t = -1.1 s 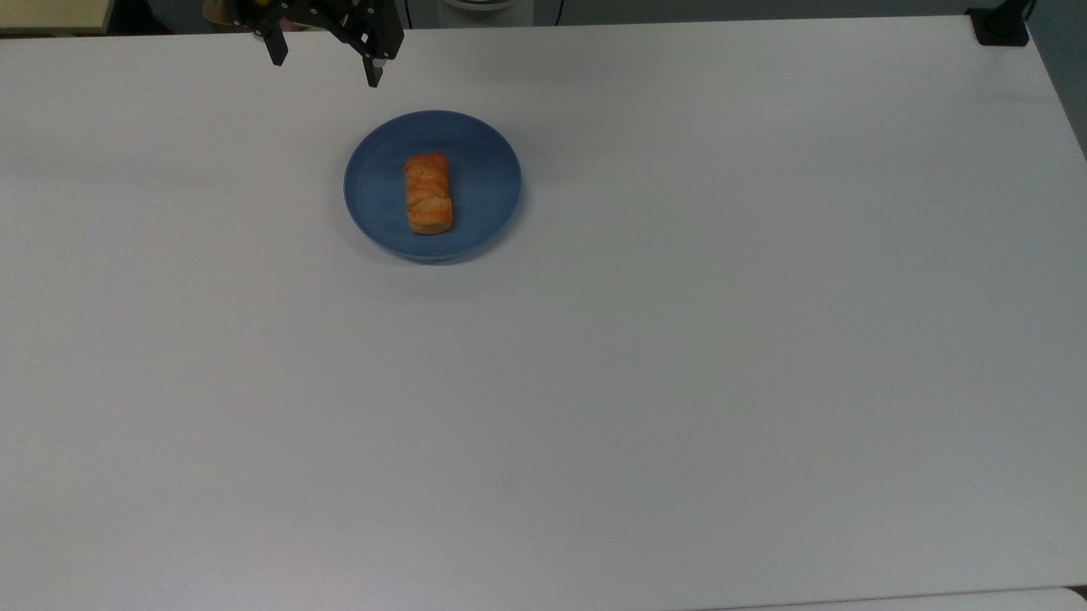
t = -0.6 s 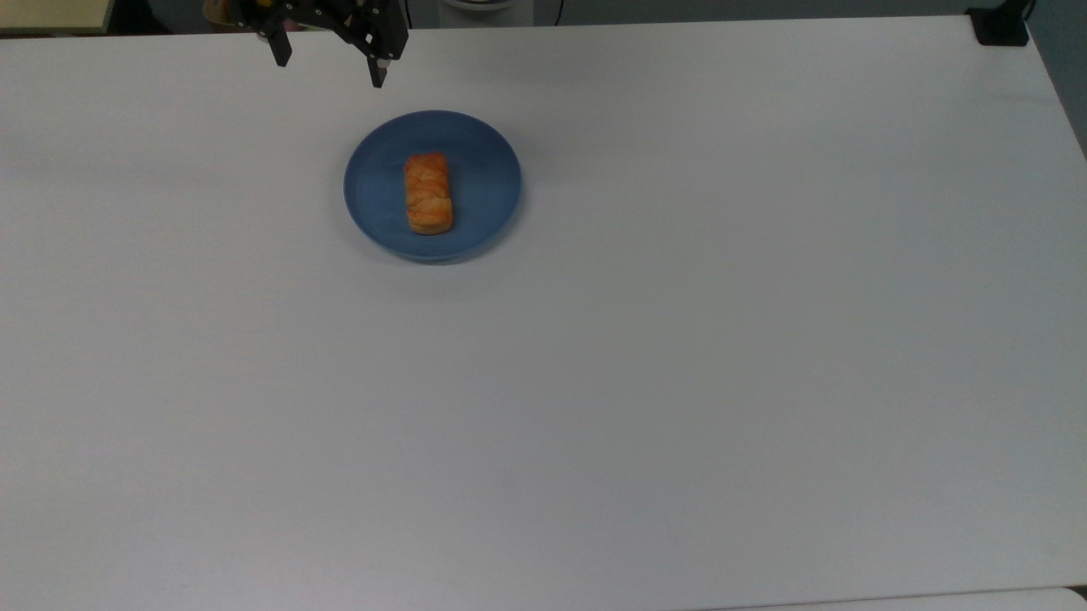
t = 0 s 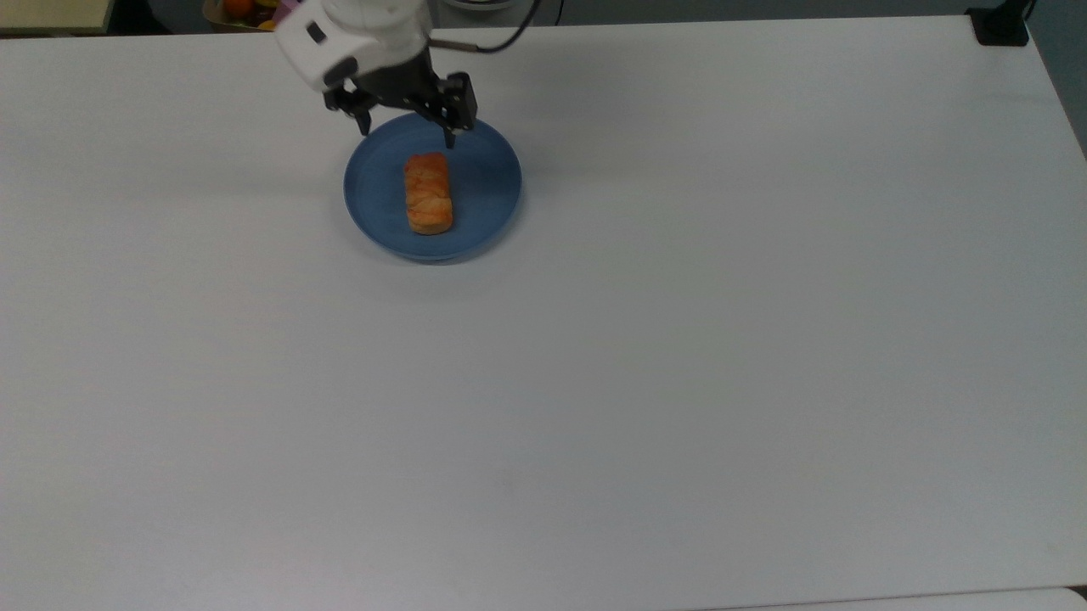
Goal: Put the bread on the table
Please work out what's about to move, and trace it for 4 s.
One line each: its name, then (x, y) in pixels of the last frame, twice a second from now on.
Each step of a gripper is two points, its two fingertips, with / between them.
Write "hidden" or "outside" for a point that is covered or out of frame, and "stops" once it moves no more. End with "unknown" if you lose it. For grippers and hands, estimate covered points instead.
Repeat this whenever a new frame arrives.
golden-brown bread: (428, 194) (428, 194) (433, 195) (428, 176) (412, 152) (412, 273) (418, 365) stops
gripper: (373, 138)/(449, 153) (401, 186)/(470, 197) (420, 205)/(455, 208) (425, 181)/(436, 182) (400, 125)/(409, 125) (398, 277)/(407, 278) (400, 361)/(417, 363) (370, 374)/(444, 388) (357, 367)/(437, 384)

